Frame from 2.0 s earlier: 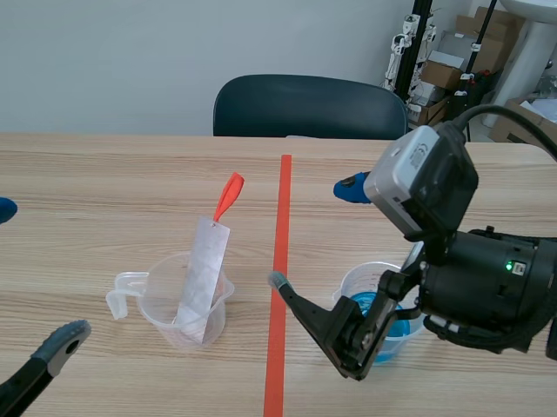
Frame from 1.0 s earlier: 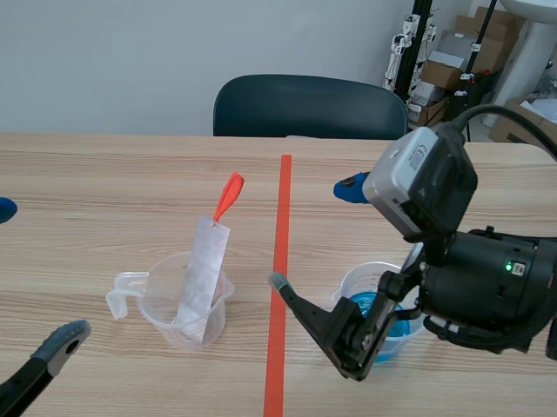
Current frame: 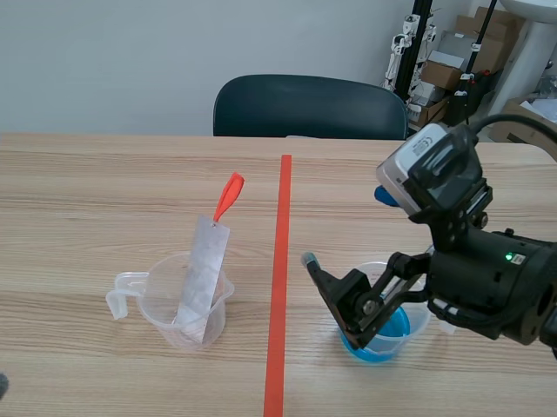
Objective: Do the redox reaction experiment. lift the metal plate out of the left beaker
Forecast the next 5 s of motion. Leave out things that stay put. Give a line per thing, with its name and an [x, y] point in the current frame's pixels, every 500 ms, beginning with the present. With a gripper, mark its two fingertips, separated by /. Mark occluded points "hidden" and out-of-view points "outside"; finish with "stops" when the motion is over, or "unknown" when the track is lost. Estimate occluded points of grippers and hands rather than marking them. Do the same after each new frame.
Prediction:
robot's left gripper: outside outside outside outside [0, 397]/outside [11, 402]/outside outside stops
robot's right gripper: [317, 259]/[384, 200] [301, 232]/[373, 175] [290, 206]/[362, 193] [327, 199]/[392, 185] [351, 184]/[405, 172] [316, 194]/[368, 178] [286, 191]/[338, 178] [236, 169]/[292, 155] [212, 185]/[269, 171] [212, 187]/[250, 177] [219, 191]/[245, 184]

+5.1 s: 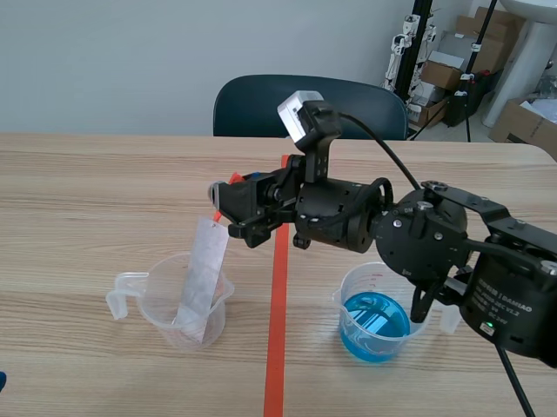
metal plate with orange ribbon: [204, 273] [205, 270] [202, 268] [195, 271] [190, 273] [187, 276] [178, 270] [166, 253] [165, 238] [163, 206] [166, 197]
robot's right gripper: [222, 192]/[243, 187] [232, 190]/[233, 189] [224, 189]/[226, 188] [215, 193]/[216, 192] [205, 198]/[206, 197] [196, 206]/[197, 205] [188, 207]/[189, 206] [145, 181]/[147, 180] [154, 163]/[155, 162] [157, 118]/[159, 117] [174, 71]/[175, 70]

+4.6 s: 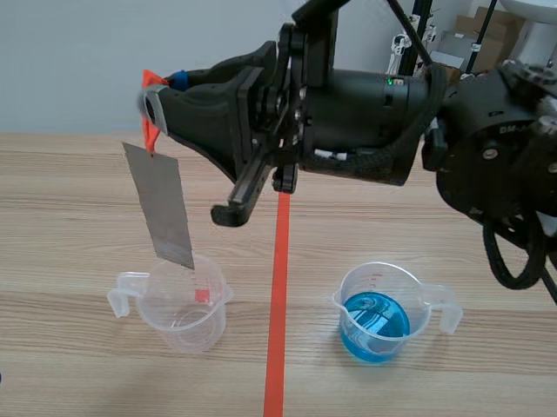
robot's right gripper: [161, 100]/[163, 99] [181, 72]/[183, 71] [181, 82]/[183, 82] [170, 86]/[171, 85] [156, 101]/[157, 100] [147, 83]/[149, 82] stops

